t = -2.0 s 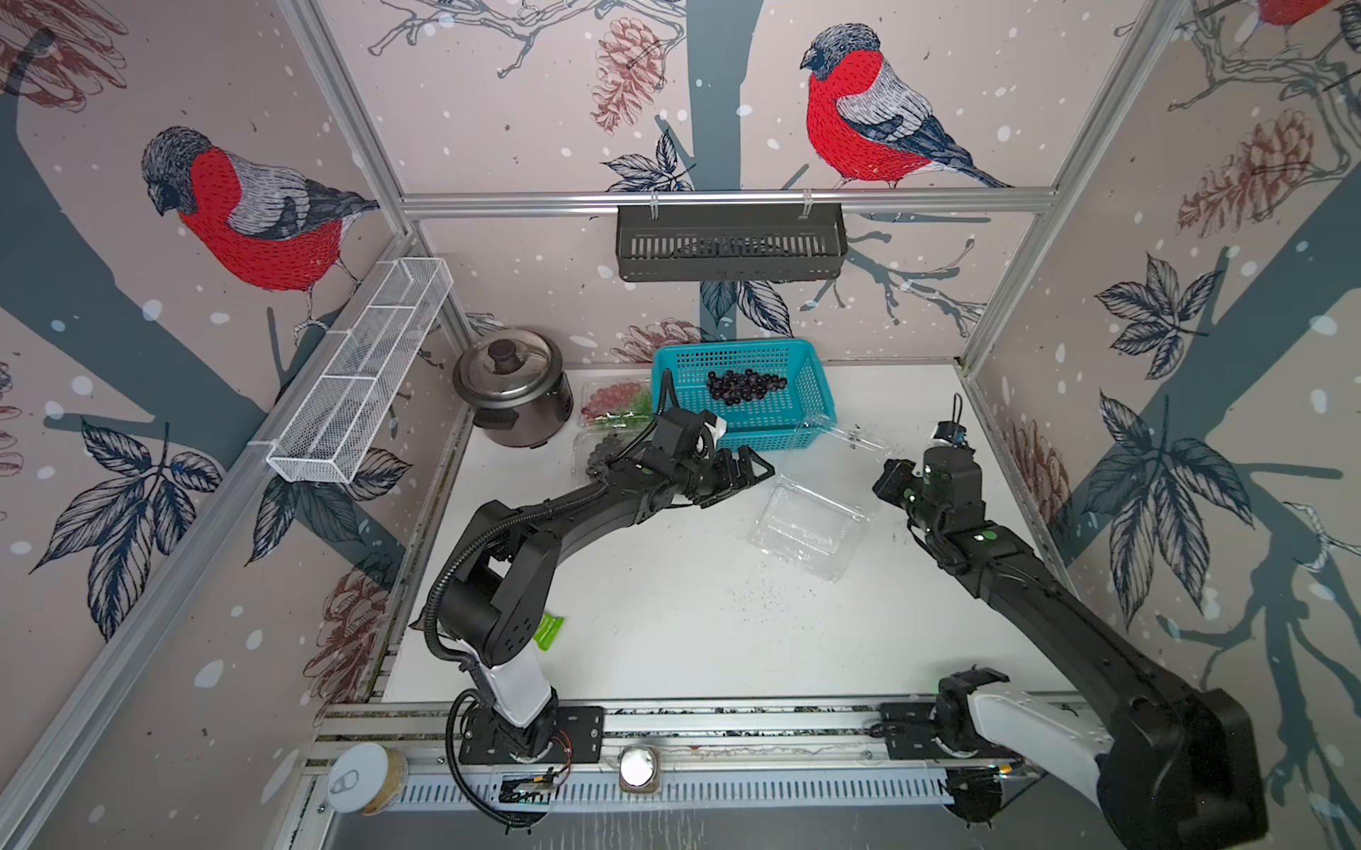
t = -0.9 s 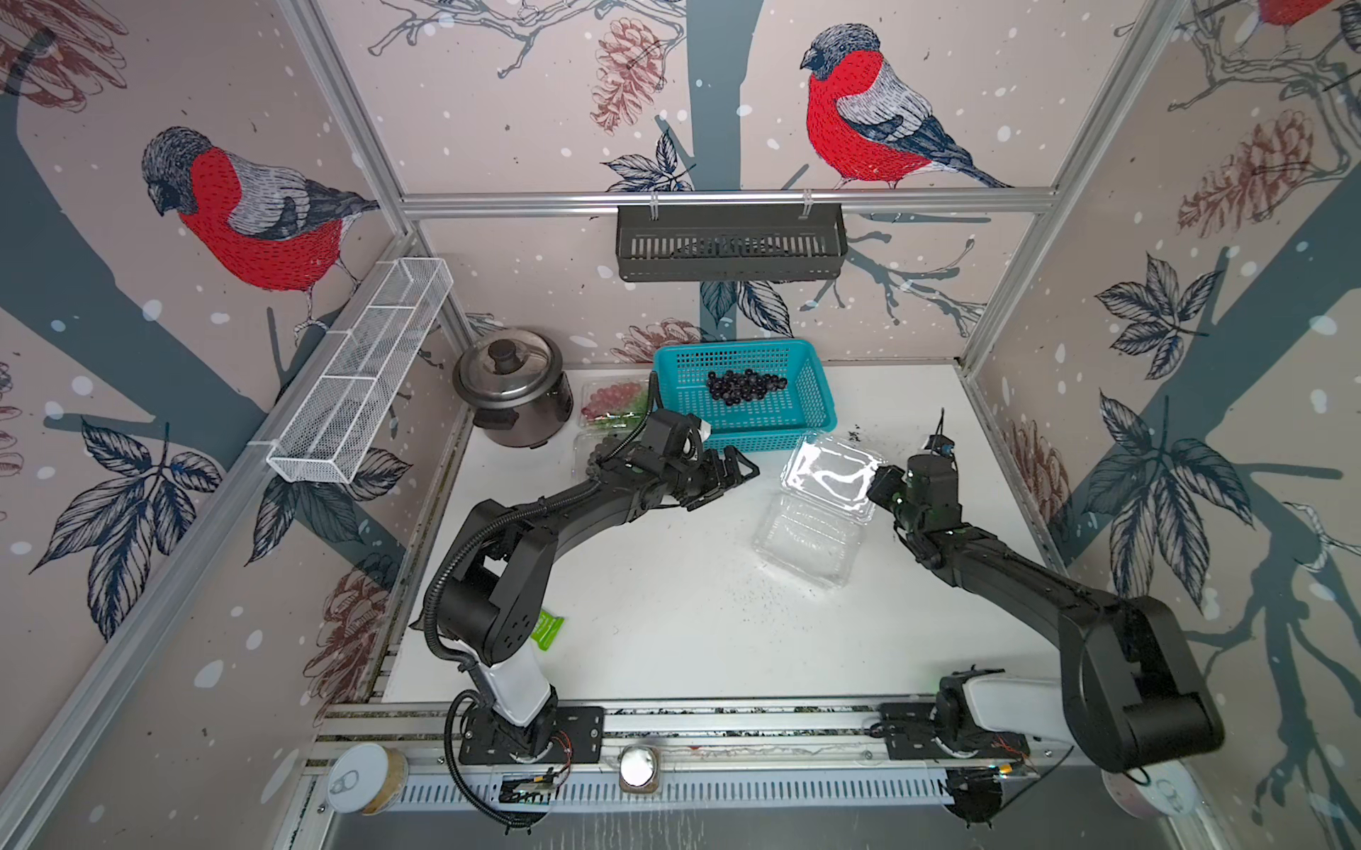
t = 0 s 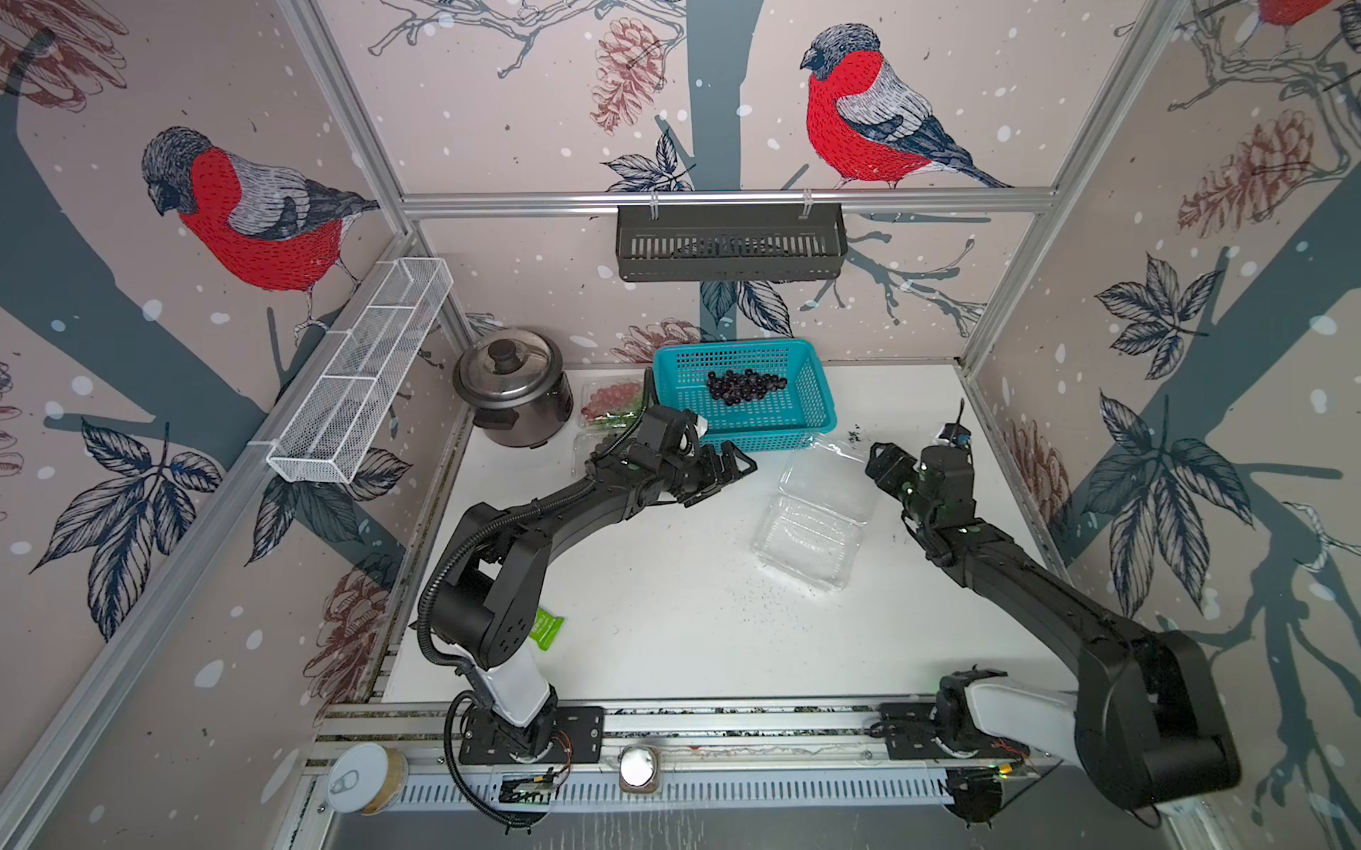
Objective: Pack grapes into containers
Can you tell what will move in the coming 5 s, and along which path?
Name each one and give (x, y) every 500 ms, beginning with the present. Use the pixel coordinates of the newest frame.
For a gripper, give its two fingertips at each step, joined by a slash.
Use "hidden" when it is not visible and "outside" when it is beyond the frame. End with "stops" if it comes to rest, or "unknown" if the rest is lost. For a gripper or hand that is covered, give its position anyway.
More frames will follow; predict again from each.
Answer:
robot's left gripper: (721, 485)/(755, 466) (698, 417)/(733, 398) (705, 394)/(733, 371) (717, 402)/(736, 374) (723, 405)/(738, 378) (720, 401)/(734, 373) (722, 399)/(735, 372) (725, 395)/(734, 375) (732, 389)/(735, 383) (738, 384)/(739, 382) (743, 370)/(744, 369)
robot's right gripper: (875, 446)/(908, 468) (829, 400)/(872, 417) (763, 385)/(804, 393) (770, 381)/(809, 392) (760, 378)/(797, 387) (741, 376)/(775, 382) (724, 387)/(754, 393) (740, 368)/(765, 378) (745, 368)/(772, 377) (754, 364)/(781, 374) (771, 365)/(800, 378)

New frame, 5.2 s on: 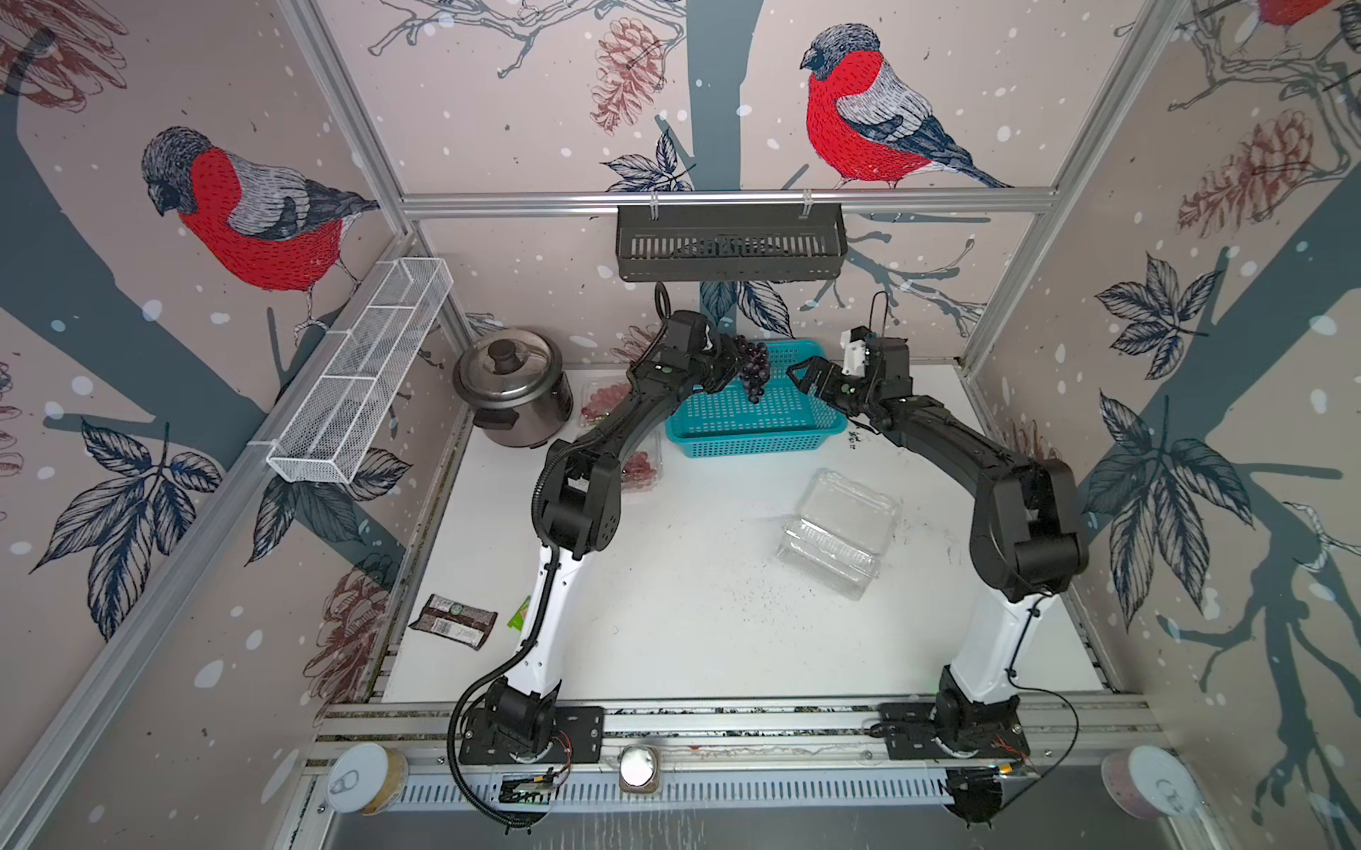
bunch of dark grapes: (751, 368) (772, 378) (802, 408) (812, 419) (810, 421) (826, 451) (823, 494) (816, 519) (812, 543) (810, 551) (810, 557)
robot's left gripper: (748, 359)/(749, 357) (765, 362)/(766, 360) (791, 389)/(793, 389) (804, 402)/(806, 402) (805, 407)/(807, 406) (819, 438)/(821, 437) (821, 478)/(823, 477) (810, 512)/(812, 511) (805, 532)/(806, 532) (801, 545)/(803, 544) (803, 550)/(804, 549)
robot's right gripper: (788, 370)/(819, 387) (844, 444)/(884, 471) (863, 527)/(901, 558) (848, 559)/(869, 579) (859, 541)/(868, 551) (875, 534)/(879, 538) (879, 522)/(885, 527) (858, 534)/(875, 548) (848, 538)/(869, 557) (842, 540)/(857, 553) (843, 534)/(859, 546)

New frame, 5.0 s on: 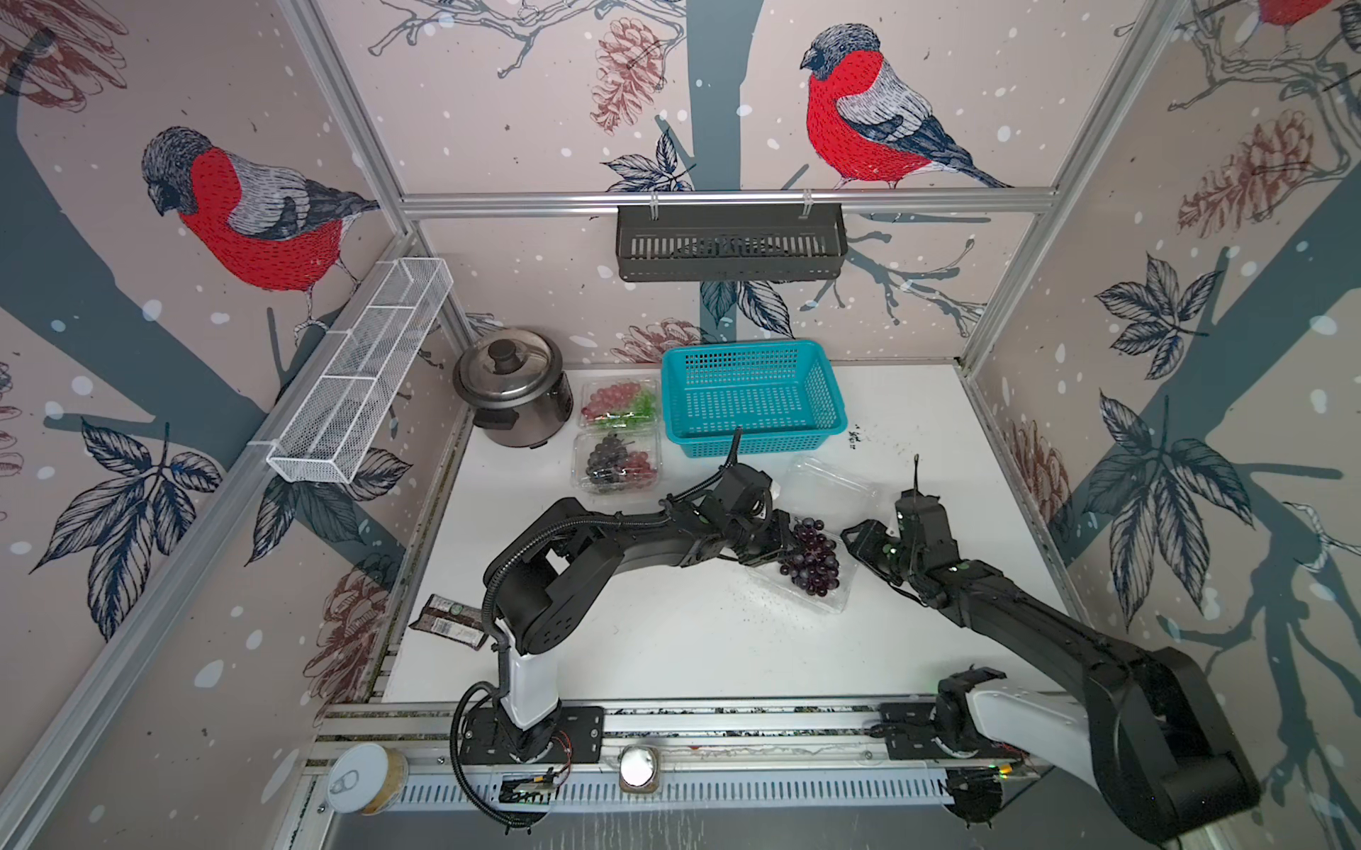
clear plastic clamshell container: (814, 535) (814, 533) (810, 533) (810, 533) (810, 533) (812, 533) (811, 530) (814, 523) (811, 512) stops
robot's left gripper: (803, 550)/(804, 549) (800, 556)/(801, 555) (793, 560)/(799, 558) (779, 553)/(803, 546) (793, 528)/(826, 522) (798, 542)/(835, 533) (775, 545)/(811, 534) (789, 507)/(829, 498) (744, 466)/(780, 449) (728, 428)/(761, 408) (738, 418)/(770, 400)
robot's right gripper: (843, 534)/(859, 546) (848, 522)/(860, 532) (858, 521)/(865, 526) (861, 519)/(865, 522) (862, 516)/(865, 518) (863, 513)/(866, 516) (864, 512)/(866, 514) (868, 507)/(870, 508) (862, 484)/(864, 486) (825, 451)/(827, 452) (834, 447)/(859, 456)

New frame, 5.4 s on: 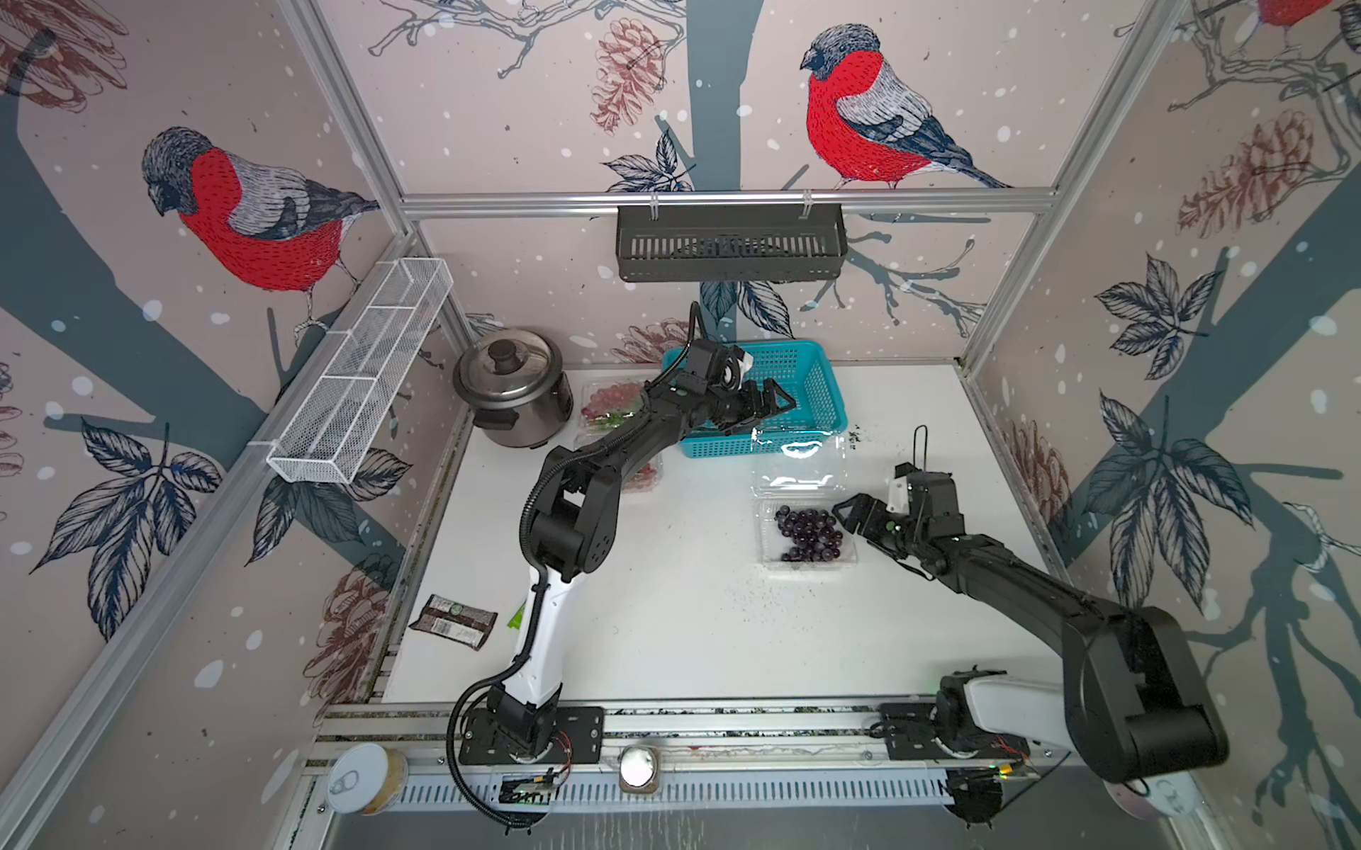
bunch of dark grapes: (808, 533) (814, 533) (810, 516) (796, 509) stops
robot's left gripper: (761, 418)/(794, 403) (770, 425)/(802, 411) (777, 424)/(808, 412) (765, 423)/(796, 410) (765, 426)/(796, 414) (783, 451)/(816, 442) (793, 483)/(829, 477) (791, 490)/(828, 484) (805, 485)/(841, 477) (805, 501)/(841, 493) (805, 501)/(840, 493)
robot's right gripper: (834, 509)/(862, 526) (843, 530)/(853, 537) (841, 514)/(846, 516) (815, 492)/(829, 496) (824, 480)/(862, 496) (875, 479)/(905, 507) (858, 482)/(884, 508) (834, 517)/(854, 533) (832, 522)/(848, 535) (843, 521)/(854, 530) (833, 528)/(840, 536)

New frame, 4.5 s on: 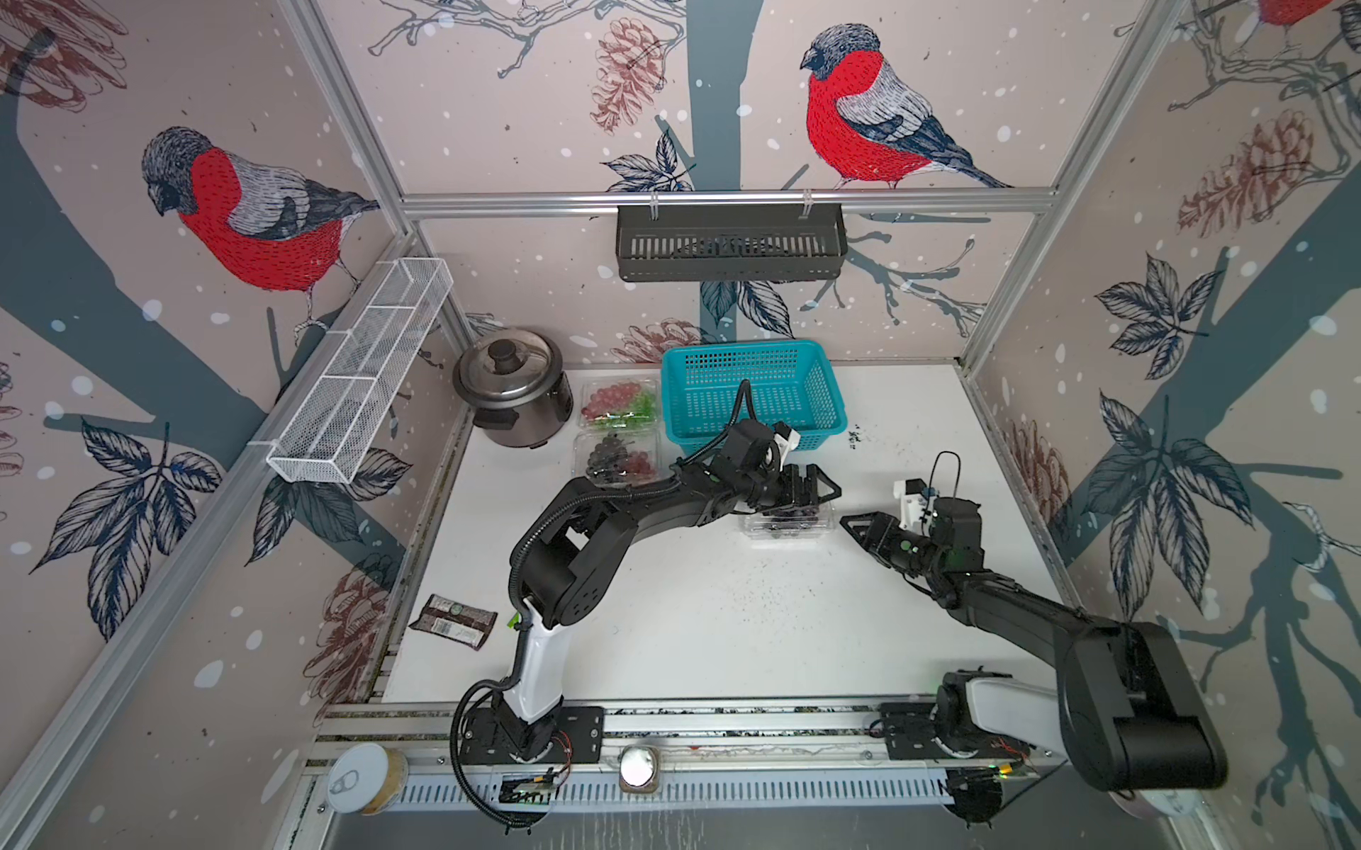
robot's left gripper: (805, 501)/(840, 493) (805, 501)/(840, 493) (804, 501)/(839, 493) (804, 502)/(839, 494) (803, 502)/(839, 494) (803, 503)/(839, 495) (785, 465)/(824, 459) (718, 527)/(747, 509) (732, 535)/(741, 525) (742, 534)/(746, 529) (748, 531)/(750, 528)
robot's right gripper: (842, 520)/(852, 530) (832, 528)/(839, 535) (834, 522)/(838, 528) (833, 524)/(835, 530) (831, 523)/(833, 528) (831, 525)/(832, 528) (839, 498)/(845, 513) (825, 480)/(851, 502) (805, 476)/(836, 495) stops

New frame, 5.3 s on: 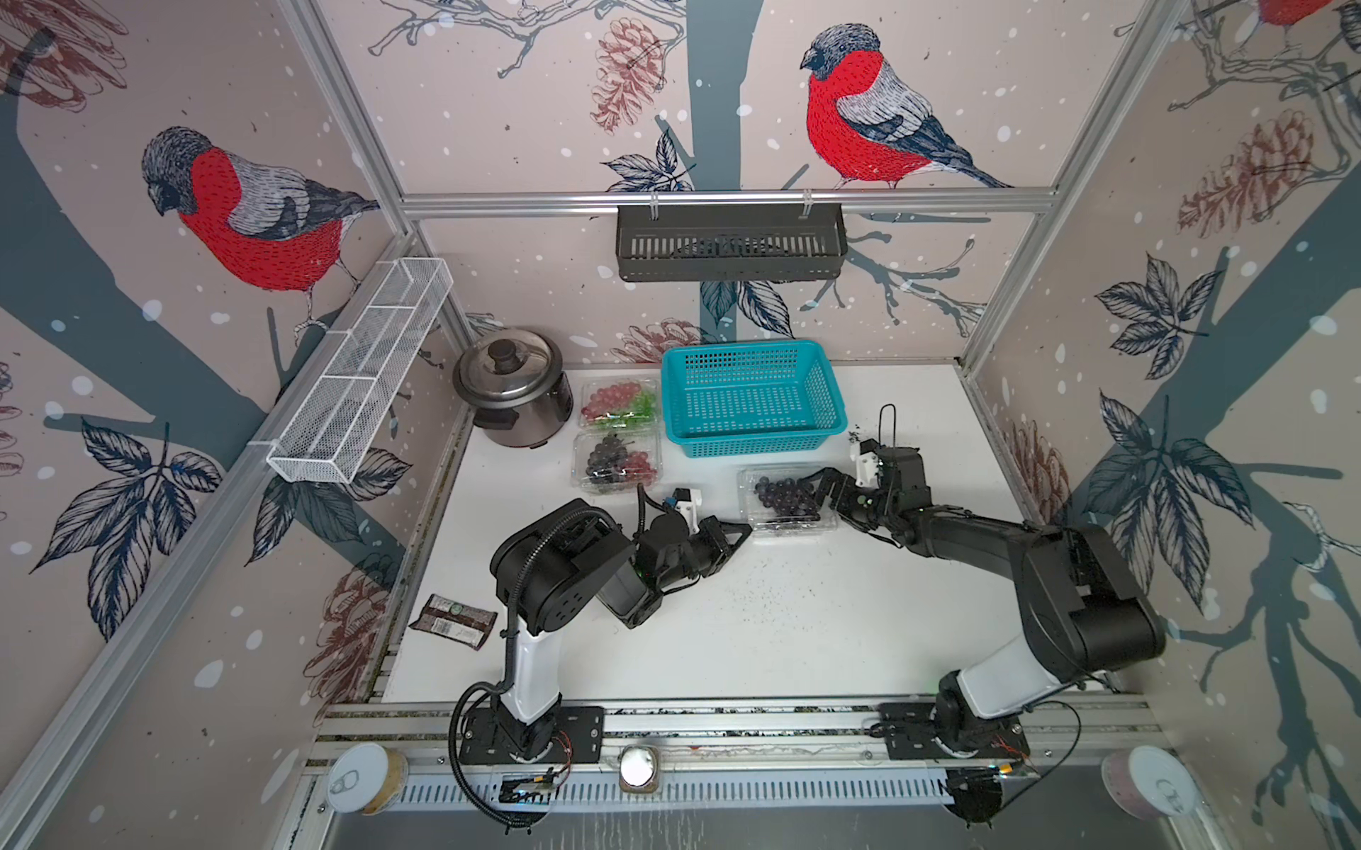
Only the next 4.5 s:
bunch of dark grapes: (789, 499) (787, 499) (789, 501) (789, 501) (776, 504) (754, 510) (704, 527) (656, 533) (633, 529) (627, 523)
clear plastic clamshell container: (787, 499) (785, 499) (786, 501) (787, 501) (774, 504) (752, 510) (700, 527) (652, 533) (630, 530) (625, 526)
robot's left gripper: (749, 531)/(750, 529) (745, 534)/(752, 524) (736, 520)/(767, 501) (733, 503)/(769, 485) (738, 502)/(771, 481) (715, 517)/(748, 494) (656, 533)/(687, 505) (597, 542)/(625, 506) (577, 542)/(604, 503) (575, 530)/(601, 491)
robot's right gripper: (799, 484)/(829, 504) (799, 483)/(830, 503) (808, 482)/(842, 500) (801, 490)/(837, 504) (776, 495)/(813, 506) (750, 509)/(789, 516) (695, 532)/(735, 533) (650, 540)/(690, 541) (626, 531)/(665, 536) (625, 525)/(662, 534)

